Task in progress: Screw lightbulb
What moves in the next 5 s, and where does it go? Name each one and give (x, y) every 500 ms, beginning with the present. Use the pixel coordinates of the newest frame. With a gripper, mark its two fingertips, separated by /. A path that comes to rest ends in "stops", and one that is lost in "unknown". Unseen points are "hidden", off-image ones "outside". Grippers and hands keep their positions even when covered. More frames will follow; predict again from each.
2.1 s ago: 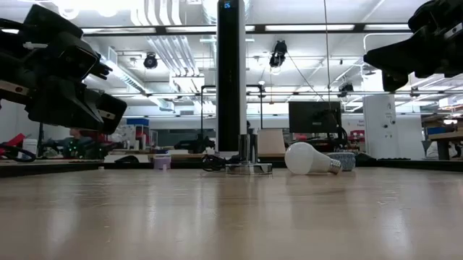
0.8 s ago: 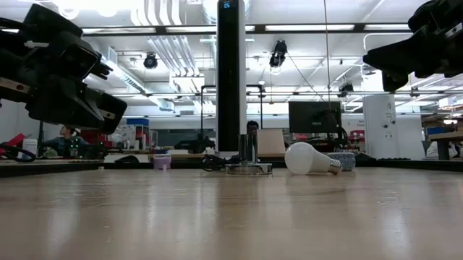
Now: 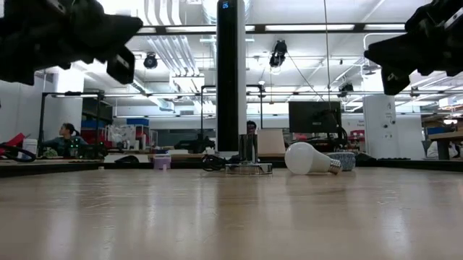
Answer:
white light bulb: (310, 160) (310, 160) (310, 160) (310, 160) (310, 160) (310, 160) (310, 160) (309, 156) (296, 140) (272, 115) (252, 95)
robot's left gripper: (141, 22)/(141, 22) outside (174, 29)/(174, 29) (192, 77)/(192, 77) (228, 83)/(228, 83) (211, 103)/(211, 103) (204, 109)/(204, 109) (204, 110)/(204, 110) (205, 106)/(205, 106) (210, 53)/(210, 53) (217, 54)/(217, 54)
robot's right gripper: (369, 50)/(365, 55) (362, 56)/(359, 61) (340, 57)/(339, 60) (323, 44)/(323, 46) (333, 99)/(330, 100) (326, 142)/(322, 137) (327, 170)/(320, 162) (320, 174)/(317, 170) (286, 119)/(286, 121) (267, 74)/(268, 80) (243, 105)/(246, 108)

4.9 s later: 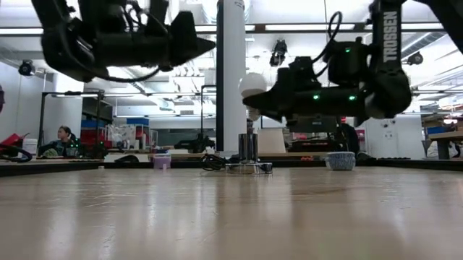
white light bulb: (252, 95) (251, 99) (246, 117) (246, 116) (248, 118) stops
robot's left gripper: (215, 47)/(215, 47) (219, 78)/(219, 78) (222, 79)/(222, 79) (233, 102)/(233, 102) (237, 103)/(237, 103) (234, 102)/(234, 102) (222, 91)/(222, 91) (214, 88)/(214, 88) (216, 96)/(216, 96) (230, 103)/(230, 103) (230, 107)/(230, 107)
robot's right gripper: (246, 104)/(249, 107) (244, 108)/(247, 110) (240, 126)/(243, 128) (238, 125)/(243, 126) (239, 127)/(245, 129) (241, 126)/(249, 128) (244, 127)/(252, 130) (263, 128)/(270, 130) (279, 111)/(281, 111) (274, 107)/(274, 107) (264, 109)/(264, 109)

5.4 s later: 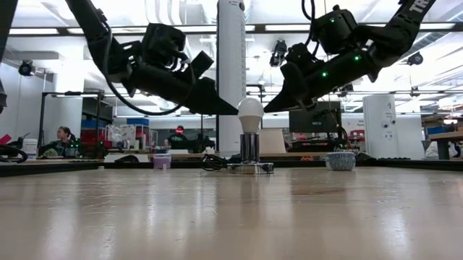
white light bulb: (250, 119) (249, 119) (248, 119) (246, 120) (245, 120) (243, 121) stops
chrome lamp socket base: (250, 157) (249, 157) (248, 157) (246, 157) (245, 157) (243, 157) stops
bundled black power cord: (221, 163) (222, 163) (225, 162) (231, 162) (233, 162) stops
robot's left gripper: (237, 112)/(237, 112) (230, 119)/(230, 119) (234, 109)/(234, 109) (233, 113)/(233, 113) (229, 112)/(229, 112) (230, 111)/(230, 111) (225, 113)/(225, 113) (226, 117)/(226, 117) (223, 117)/(223, 117) (226, 112)/(226, 112) (224, 111)/(224, 111)
robot's right gripper: (264, 109)/(264, 109) (266, 111)/(266, 111) (266, 109)/(266, 109) (261, 109)/(261, 109) (268, 115)/(268, 115) (258, 114)/(258, 114) (262, 119)/(262, 119) (260, 114)/(260, 114) (257, 115)/(257, 115) (258, 113)/(258, 113) (254, 111)/(254, 111)

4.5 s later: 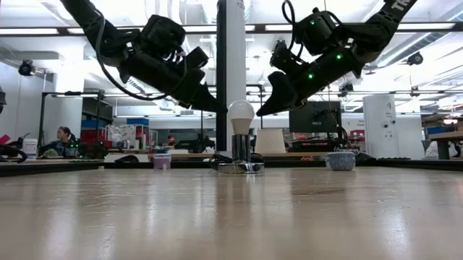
robot's left gripper: (226, 112)/(226, 112) (224, 111)/(224, 111) (225, 112)/(225, 112) (224, 113)/(224, 113) (225, 114)/(225, 114) (223, 115)/(223, 115) (218, 122)/(218, 122) (221, 115)/(221, 115) (215, 123)/(215, 123) (223, 112)/(223, 112) (221, 113)/(221, 113)
robot's right gripper: (258, 113)/(258, 113) (254, 111)/(254, 111) (260, 116)/(260, 116) (254, 111)/(254, 111) (258, 119)/(258, 119) (251, 115)/(251, 115) (258, 121)/(258, 121) (250, 112)/(250, 112) (257, 121)/(257, 121) (251, 112)/(251, 112) (248, 110)/(248, 110)

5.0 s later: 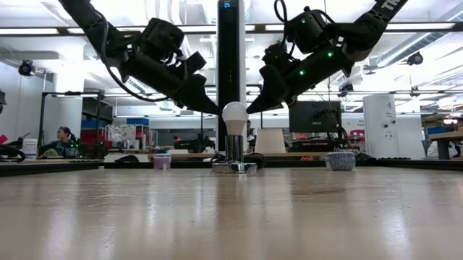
robot's left gripper: (221, 113)/(221, 113) (220, 114)/(220, 114) (221, 111)/(221, 111) (218, 116)/(218, 116) (220, 115)/(220, 115) (218, 118)/(218, 118) (223, 118)/(223, 118) (214, 129)/(214, 129) (220, 120)/(220, 120) (210, 129)/(210, 129) (220, 117)/(220, 117)

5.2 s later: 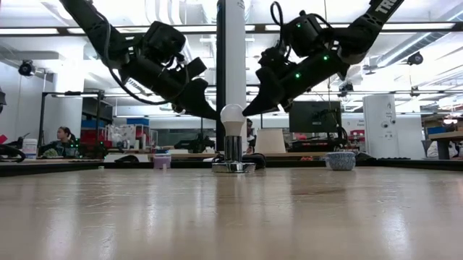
bundled black power cord: (240, 161) (240, 161) (240, 161) (241, 161) (249, 162) (257, 162) (265, 162) (266, 162) (266, 162) stops
robot's right gripper: (245, 113)/(245, 113) (251, 122)/(251, 122) (243, 116)/(243, 116) (252, 124)/(252, 124) (245, 115)/(245, 115) (242, 116)/(242, 116) (249, 119)/(249, 119) (243, 116)/(243, 116) (247, 120)/(247, 120) (244, 116)/(244, 116) (249, 122)/(249, 122)

